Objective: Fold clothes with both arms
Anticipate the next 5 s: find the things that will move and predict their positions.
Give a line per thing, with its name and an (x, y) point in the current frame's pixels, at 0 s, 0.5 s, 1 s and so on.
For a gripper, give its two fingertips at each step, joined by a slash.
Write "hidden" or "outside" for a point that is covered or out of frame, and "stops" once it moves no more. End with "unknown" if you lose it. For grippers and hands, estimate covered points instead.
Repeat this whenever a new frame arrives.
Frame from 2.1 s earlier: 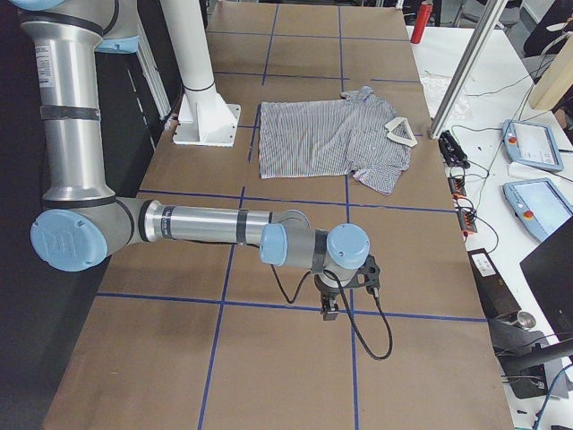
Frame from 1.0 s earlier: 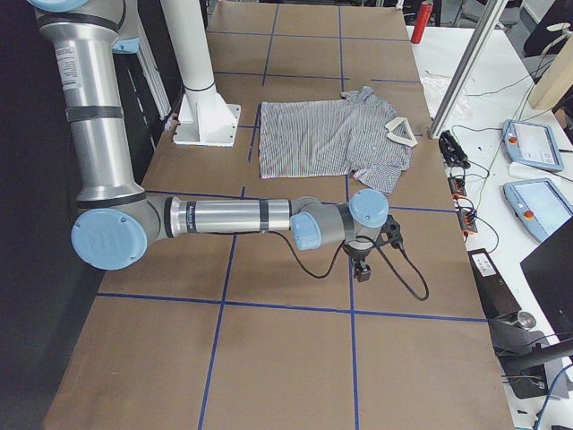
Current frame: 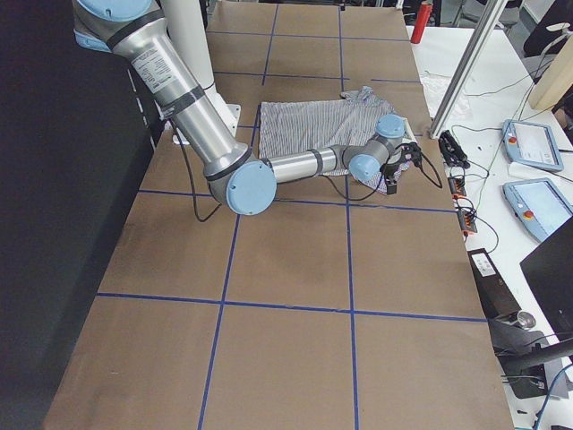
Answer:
robot's left gripper: (348, 5)/(342, 12) (348, 5)/(343, 12) (349, 4)/(343, 11) (349, 4)/(344, 11) (351, 4)/(346, 11) (351, 4)/(346, 11) (351, 4)/(346, 11) (353, 8)/(348, 15) (355, 33)/(354, 41) (358, 62)/(361, 71) (368, 75)/(373, 84)
robot's right gripper: (383, 174)/(389, 194) (382, 180)/(387, 197) (383, 183)/(387, 199) (384, 187)/(386, 196) (387, 181)/(388, 182) (383, 149)/(383, 149) (379, 138)/(380, 138) (379, 130)/(383, 141) (378, 127)/(384, 143) (376, 132)/(386, 147) (375, 144)/(384, 162)

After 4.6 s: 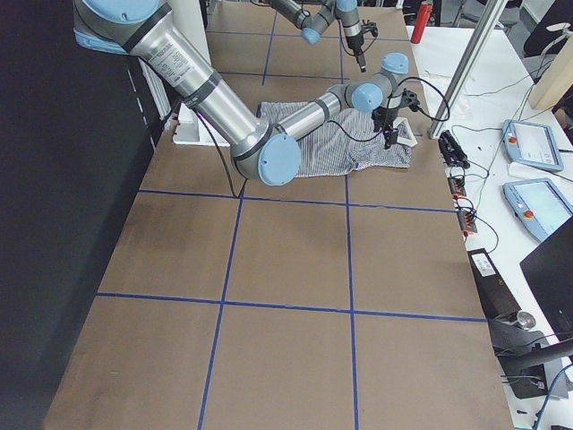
robot's left gripper: (360, 65)/(364, 74) (368, 76)/(373, 85) (364, 83)/(369, 92) (363, 87)/(367, 93) (366, 91)/(366, 92) (368, 89)/(368, 89) (367, 109)/(369, 110) (367, 108)/(374, 115) (349, 92)/(353, 101) (326, 69)/(328, 77) (317, 61)/(319, 68)
robot's right gripper: (376, 134)/(386, 150) (375, 144)/(385, 162) (376, 146)/(385, 163) (376, 147)/(385, 164) (375, 149)/(385, 166) (374, 156)/(383, 174) (373, 159)/(383, 177) (374, 157)/(383, 175) (368, 154)/(375, 173) (322, 164)/(325, 183) (287, 157)/(285, 175)

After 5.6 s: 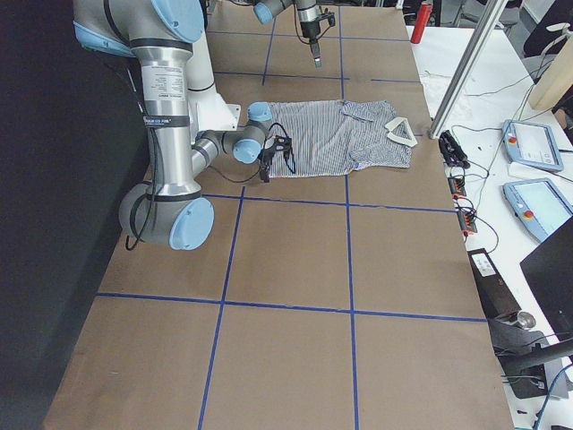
robot's left gripper: (317, 61)/(318, 68) (317, 60)/(318, 67) (317, 61)/(318, 68) (311, 65)/(314, 72) (273, 88)/(280, 96) (261, 95)/(268, 105) (261, 97)/(268, 106) (261, 98)/(268, 108) stops
robot's right gripper: (270, 165)/(267, 181) (265, 169)/(263, 181) (263, 176)/(263, 177) (264, 172)/(264, 172) (269, 167)/(269, 167) stops

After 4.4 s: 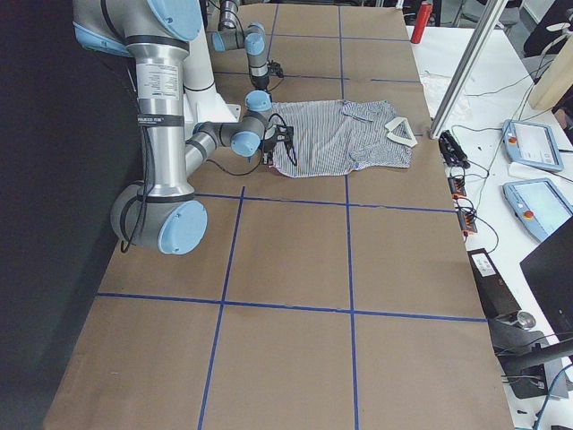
striped polo shirt: (336, 138) (336, 138) (336, 138) (336, 138) (336, 138) (334, 137) (330, 134) (326, 132) (318, 131) (313, 131) (323, 133)
robot's left gripper: (262, 102)/(268, 109) (262, 102)/(267, 108) (263, 102)/(267, 108) (263, 102)/(267, 108) (263, 102)/(267, 108) (264, 104)/(266, 107) (264, 102)/(264, 102) (261, 85)/(261, 85) (249, 75)/(249, 75) (248, 74)/(248, 74) (278, 71)/(278, 71)
robot's right gripper: (271, 164)/(271, 164) (271, 164)/(271, 164) (271, 164)/(271, 164) (271, 164)/(271, 165) (271, 164)/(271, 164) (271, 164)/(271, 164) (272, 163)/(272, 164) (262, 158)/(262, 158) (238, 143)/(238, 144) (241, 135)/(241, 135) (291, 136)/(291, 137)

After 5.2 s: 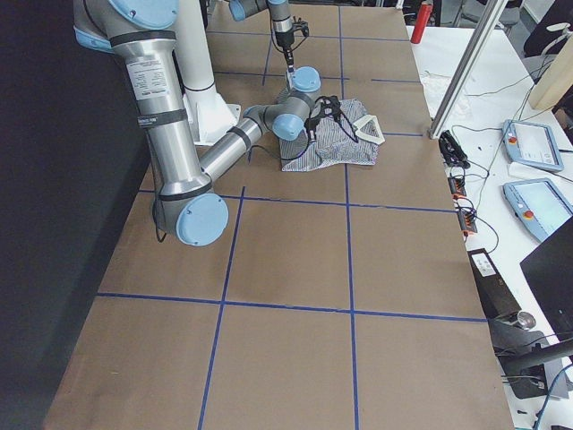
striped polo shirt: (327, 133) (333, 133) (335, 132) stops
robot's left gripper: (289, 72)/(289, 72) (324, 79)/(324, 79) (346, 84)/(346, 84) (351, 85)/(351, 86) (352, 88)/(352, 88) (351, 86)/(354, 90) (346, 79)/(350, 87) (341, 75)/(346, 81) stops
robot's right gripper: (308, 138)/(308, 138) (349, 144)/(349, 144) (368, 151)/(368, 151) (374, 156)/(374, 157) (376, 153)/(376, 153) (374, 155)/(375, 158) (365, 145)/(367, 160) (334, 144)/(331, 161) (316, 156)/(312, 172) (314, 159)/(311, 172) (311, 166)/(311, 166)

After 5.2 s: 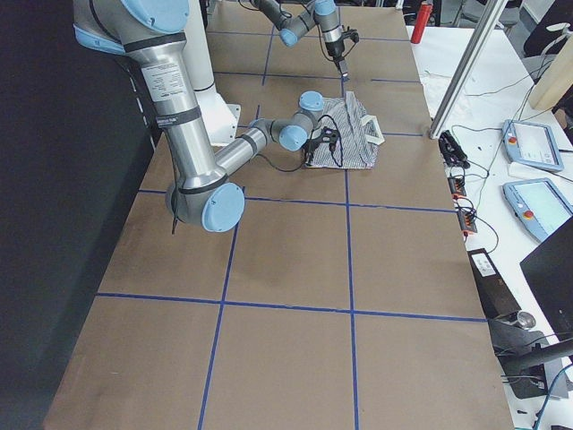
striped polo shirt: (339, 132) (306, 145) (279, 156) (274, 158) (270, 159) (270, 159) (270, 159) (270, 159) (271, 159) (283, 150) (294, 141)
robot's left gripper: (341, 75)/(345, 82) (341, 75)/(345, 82) (340, 75)/(345, 81) (319, 82)/(325, 89) (277, 101)/(285, 109) (269, 108)/(278, 116) (270, 109)/(279, 117) (273, 111)/(281, 119) (279, 115)/(280, 116) (293, 110)/(293, 110) (325, 102)/(325, 102)
robot's right gripper: (309, 165)/(309, 165) (273, 164)/(273, 165) (217, 165)/(216, 166) (233, 146)/(228, 157) (272, 124)/(265, 142) (281, 120)/(274, 138) stops

